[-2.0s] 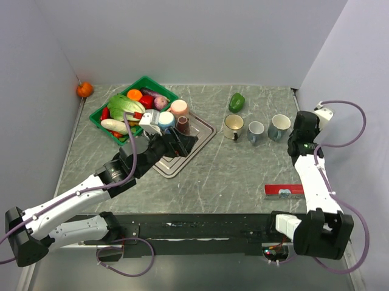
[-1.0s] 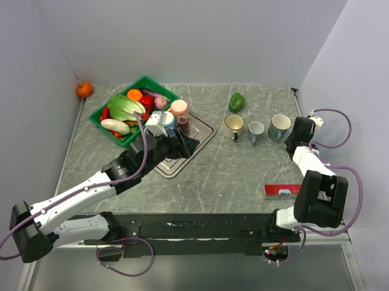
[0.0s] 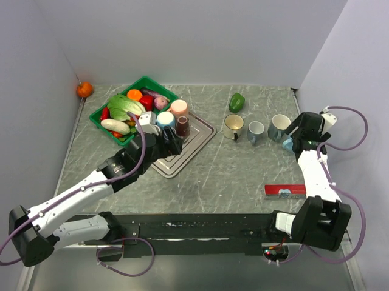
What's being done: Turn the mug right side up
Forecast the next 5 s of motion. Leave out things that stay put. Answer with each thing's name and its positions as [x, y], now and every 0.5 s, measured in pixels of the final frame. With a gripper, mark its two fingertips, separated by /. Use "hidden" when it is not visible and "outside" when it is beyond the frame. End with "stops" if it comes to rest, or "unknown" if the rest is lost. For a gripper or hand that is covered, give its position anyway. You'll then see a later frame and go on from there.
small dark blue mug: hidden [172, 137] hidden hidden hidden hidden hidden [184, 107] [192, 107] [197, 107] [195, 105]
robot's left gripper: [162, 142]/[182, 139] [147, 145]/[167, 140] [161, 144]/[173, 143] [166, 141]/[177, 140] [169, 141]/[176, 140] [174, 142]/[174, 142] [174, 142]/[174, 142] [181, 129]/[182, 129] [193, 117]/[193, 117] stops
robot's right gripper: [293, 130]/[308, 143] [261, 117]/[276, 126] [239, 125]/[249, 128] [237, 128]/[248, 131] [237, 129]/[247, 132] [238, 129]/[247, 132] [238, 129]/[247, 132] [231, 128]/[240, 130] [210, 133]/[213, 128] [203, 127]/[202, 121] [198, 122]/[198, 119]

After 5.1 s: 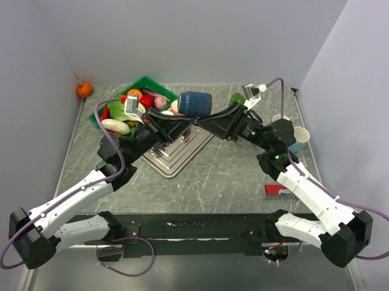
small dark blue mug: [194, 105] [191, 104] [190, 102] [196, 99] [216, 117] [216, 140] hidden hidden hidden [215, 146] [215, 146]
robot's left gripper: [195, 119]/[195, 119] [193, 118]/[193, 118] [192, 117]/[192, 117] [196, 122]/[199, 129] [173, 131]/[188, 131] [157, 140]/[176, 136] [146, 147]/[166, 141] [133, 147]/[152, 138] [132, 144]/[152, 136] [128, 141]/[146, 132] [130, 136]/[141, 130]
robot's right gripper: [198, 121]/[198, 119] [195, 117]/[195, 117] [194, 115]/[194, 115] [200, 110]/[201, 110] [221, 124]/[222, 124] [219, 149]/[222, 148] [216, 152]/[218, 151] [216, 153]/[218, 152] [208, 156]/[222, 152] [209, 139]/[228, 137] [213, 143]/[231, 141]

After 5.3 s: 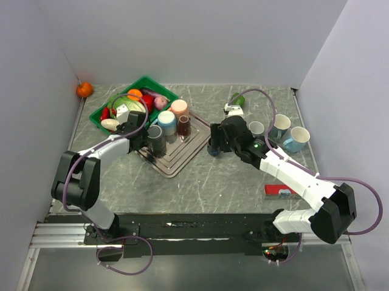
large dark grey mug: [156, 139] [165, 142] [167, 142] [167, 142] [167, 142] [172, 130] [179, 104] [201, 107] [204, 107] [208, 106] [235, 115]
robot's left gripper: [133, 138]/[141, 133] [149, 149]/[153, 147] [149, 152]/[166, 150] [159, 145]/[166, 145] [161, 146]/[164, 146] [165, 137]/[167, 137] [171, 114]/[172, 114] [190, 120]/[190, 120] [195, 121]/[196, 122] [201, 124]/[201, 124] [200, 128]/[206, 135]
robot's right gripper: [213, 143]/[231, 141] [213, 143]/[231, 141] [213, 145]/[231, 143] [213, 146]/[231, 144] [213, 146]/[232, 144] [205, 144]/[224, 141] [192, 144]/[200, 140] [189, 134]/[192, 131] [195, 127]/[197, 125] [201, 127]/[201, 126] [226, 128]/[228, 128]

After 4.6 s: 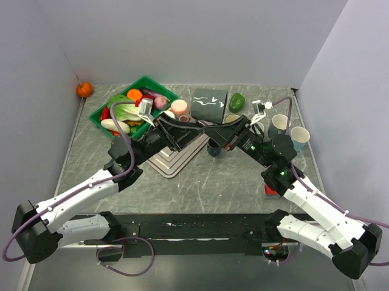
large dark grey mug: [208, 106] [246, 118] [256, 130] [248, 144] [238, 152] [235, 153] stops
robot's left gripper: [202, 125]/[204, 129] [197, 128]/[205, 136] [184, 133]/[198, 136] [179, 136]/[195, 137] [177, 137]/[194, 137] [174, 139]/[193, 137] [172, 131]/[192, 131] [157, 124]/[176, 124] [153, 123]/[169, 130] [156, 118]/[171, 126] [157, 130]/[167, 135]
robot's right gripper: [203, 126]/[203, 126] [236, 129]/[238, 129] [257, 147]/[260, 148] [245, 159]/[248, 159] [236, 166]/[239, 167] [230, 165]/[239, 166] [228, 156]/[245, 158] [232, 153]/[250, 155] [236, 153]/[254, 155] stops

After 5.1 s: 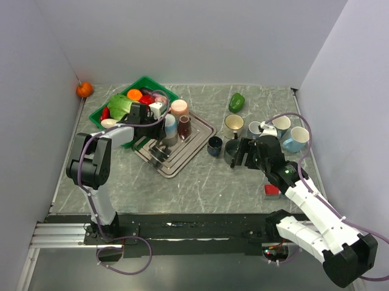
blue and white gradient mug: [168, 126] [168, 126] [168, 124] [172, 124] [185, 117] [198, 114] [204, 117] [205, 116] [212, 117] [230, 122] [250, 128]
robot's left gripper: [158, 133]/[166, 136] [160, 131]/[165, 133] [161, 133]/[162, 133] [163, 135]/[165, 135] [182, 122]/[183, 123] [196, 130]/[197, 130] [201, 132]/[202, 132] [203, 132]/[203, 133] [203, 130]/[203, 131] [204, 130]/[210, 138] [180, 124]/[195, 128]
robot's right gripper: [236, 156]/[253, 158] [235, 157]/[252, 159] [235, 158]/[252, 160] [226, 156]/[243, 157] [212, 153]/[223, 147] [209, 148]/[212, 137] [208, 140]/[210, 133] [204, 136]/[205, 132] [201, 135]/[201, 134] [208, 135]/[209, 134] [249, 141]/[252, 142]

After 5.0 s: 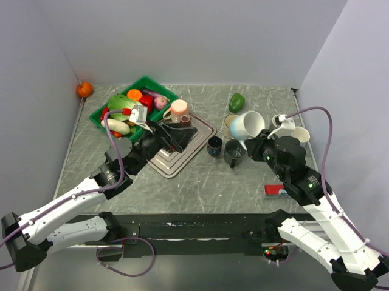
blue and white gradient mug: [247, 127] [267, 143] [266, 153] [264, 154] stops
robot's left gripper: [182, 124]/[196, 128] [176, 128]/[193, 130] [174, 130]/[192, 132] [174, 130]/[192, 131] [174, 130]/[193, 131] [171, 121]/[192, 121] [155, 107]/[168, 105] [157, 105]/[167, 104] [161, 110]/[170, 111] [161, 115]/[170, 117] [167, 115]/[180, 119]
robot's right gripper: [246, 140]/[249, 140] [269, 152]/[272, 153] [262, 160]/[265, 161] [258, 159]/[262, 160] [253, 155]/[269, 162] [248, 142]/[265, 148] [244, 143]/[260, 148] stops

